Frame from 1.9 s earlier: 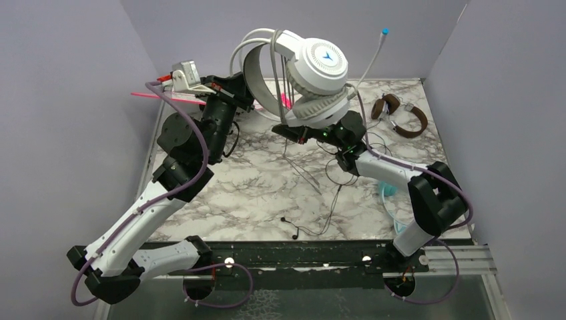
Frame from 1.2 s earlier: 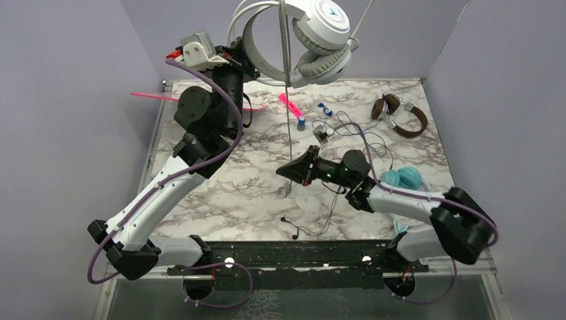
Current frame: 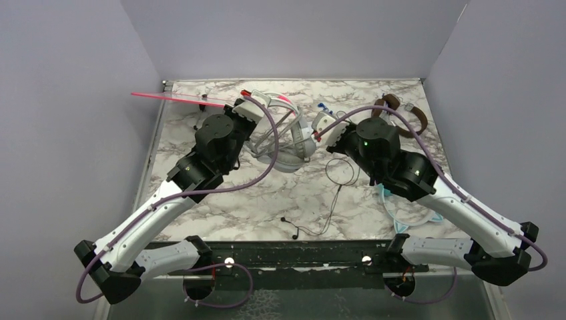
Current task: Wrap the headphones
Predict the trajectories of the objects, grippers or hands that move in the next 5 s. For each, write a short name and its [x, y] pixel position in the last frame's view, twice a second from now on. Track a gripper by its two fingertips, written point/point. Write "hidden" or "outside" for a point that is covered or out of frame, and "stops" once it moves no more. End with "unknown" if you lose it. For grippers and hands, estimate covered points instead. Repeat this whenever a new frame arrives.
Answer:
white headphones with grey cable: [280, 137] [287, 168] [288, 166] [297, 149] [301, 139] [305, 131] [305, 121] [305, 104] [306, 96] [308, 94] [310, 93]
robot's left gripper: [245, 105]/[245, 105] [263, 129]/[263, 129] [264, 128]/[264, 128] [271, 115]/[271, 115] [268, 104]/[268, 104] [269, 102]/[269, 102] [264, 90]/[264, 90] [258, 80]/[258, 80] [265, 77]/[265, 77] stops
robot's right gripper: [342, 121]/[343, 121] [328, 117]/[328, 116] [323, 125]/[323, 125] [306, 117]/[306, 115] [302, 113]/[303, 111] [322, 113]/[322, 109] [319, 125]/[318, 121] [328, 131]/[330, 117] [317, 128]/[314, 112] [311, 117]/[307, 99] [303, 114]/[299, 100]

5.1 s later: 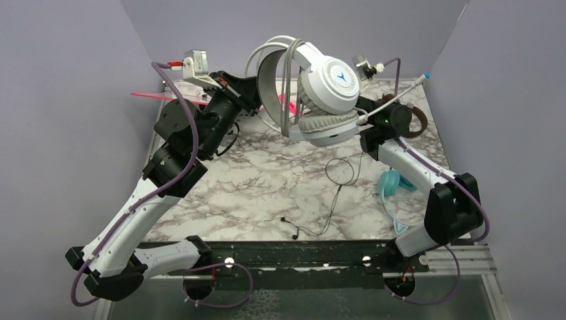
white headphones with grey cable: [310, 93] [310, 92] [310, 91] [310, 90] [308, 88] [308, 88] [308, 88] [310, 88] [306, 69] stops
robot's left gripper: [269, 75]/[269, 75] [270, 74]/[270, 74] [270, 73]/[271, 73] [269, 72]/[269, 72] [268, 71]/[268, 71] [268, 71]/[268, 71] [269, 71]/[269, 71] [271, 71]/[271, 71] [257, 60]/[257, 60] stops
robot's right gripper: [304, 114]/[300, 99] [300, 109]/[298, 104] [297, 112]/[293, 103] [297, 113]/[294, 103] [296, 110]/[296, 97] [293, 105]/[292, 95] [293, 102]/[291, 92] [287, 97]/[287, 96] [284, 119]/[284, 119] [283, 124]/[283, 124] [288, 129]/[288, 128]

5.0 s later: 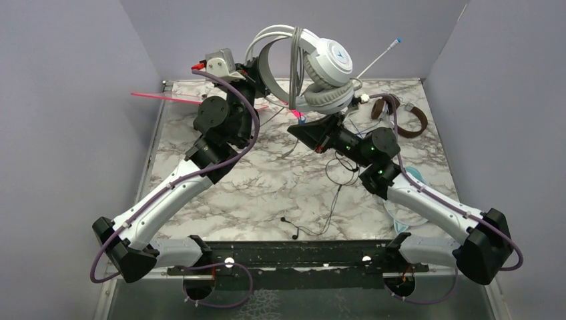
white headphones with grey cable: [308, 69] [303, 69] [303, 67] [303, 83] [293, 68] [300, 71] [311, 76] stops
robot's left gripper: [256, 56]/[256, 56] [252, 58]/[252, 58] [256, 50]/[256, 50] [253, 50]/[253, 50] [244, 52]/[244, 52] [257, 54]/[257, 54] [274, 59]/[274, 59] [275, 57]/[275, 57] stops
robot's right gripper: [288, 129]/[288, 128] [285, 140]/[286, 139] [286, 145]/[291, 140] [345, 126]/[359, 125] [328, 131]/[331, 115] [324, 87]/[315, 70] [312, 91]/[297, 71] [300, 98]/[291, 88] [297, 106]/[285, 92] [289, 111]/[279, 101] [284, 113]/[277, 106]

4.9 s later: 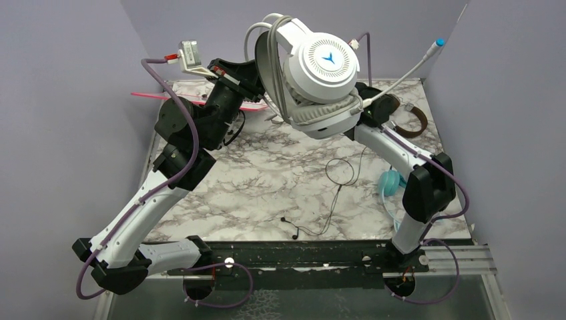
white headphones with grey cable: [310, 76] [311, 73] [311, 70] [300, 111] [290, 124] [287, 135] [285, 137] [285, 135] [285, 134] [286, 138] [285, 154]
robot's left gripper: [275, 54]/[275, 54] [270, 56]/[270, 56] [260, 61]/[260, 60] [255, 104]/[256, 104] [252, 124]/[252, 124] [249, 141]/[250, 141] [247, 148]/[247, 147] [247, 147]/[248, 147] [247, 146]/[247, 146] [249, 146]/[249, 146] [251, 162]/[251, 162]
robot's right gripper: [286, 114]/[277, 105] [280, 120]/[280, 120] [284, 120]/[284, 120] [287, 147]/[287, 147] [288, 153]/[288, 154] [287, 162]/[287, 164] [287, 169]/[287, 169] [287, 163]/[288, 165] [284, 161]/[286, 164] [286, 166]/[286, 166] [283, 174]/[284, 176]

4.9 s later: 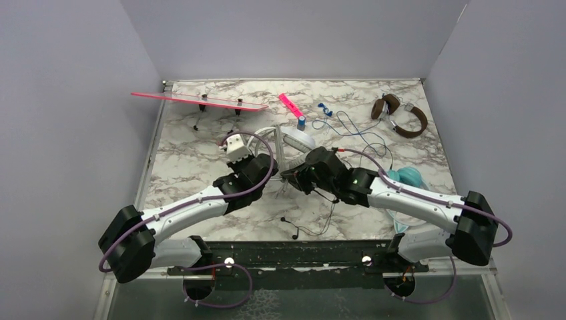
white headphones with grey cable: [285, 152] [285, 164] [285, 175] [286, 189] [285, 189] [285, 183] stops
robot's left gripper: [251, 159]/[251, 159] [249, 174]/[249, 174] [249, 183]/[249, 183] [251, 192]/[251, 192] [247, 190]/[247, 190] [247, 182]/[247, 182] stops
robot's right gripper: [284, 171]/[285, 173] [279, 179]/[281, 183] [277, 179]/[282, 185] [271, 161]/[279, 169] [267, 154]/[286, 145] [283, 216]/[283, 196] [253, 218]/[254, 204] [245, 209]/[246, 196] [241, 204]/[241, 195] [244, 208]/[244, 208] [257, 220]/[257, 220]

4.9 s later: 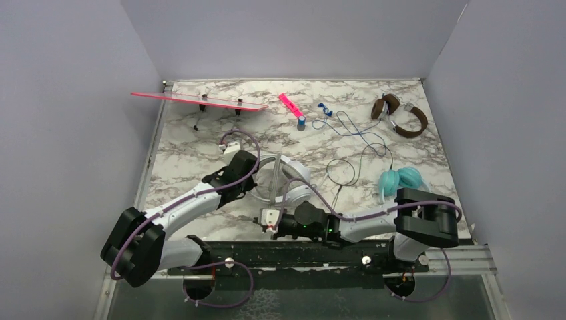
white headphones with grey cable: [284, 180] [284, 179] [282, 176] [279, 173] [275, 170] [272, 172] [270, 172] [269, 172] [269, 174] [269, 176] [269, 181]
robot's left gripper: [249, 180]/[249, 180] [249, 183]/[249, 183] [247, 184]/[247, 183] [244, 184]/[245, 184] [240, 176]/[240, 176] [238, 177]/[238, 177] [235, 182]/[235, 182] [235, 183]/[235, 183] [234, 184]/[234, 184] [235, 186]/[235, 186] [236, 193]/[236, 192]
robot's right gripper: [252, 221]/[253, 220] [263, 206]/[264, 205] [256, 186]/[257, 186] [262, 182]/[262, 182] [262, 174]/[262, 174] [264, 170]/[264, 170] [264, 171]/[264, 171] [259, 172]/[265, 170] [252, 177]/[263, 173] [252, 182]/[262, 177] [259, 186]/[260, 186]

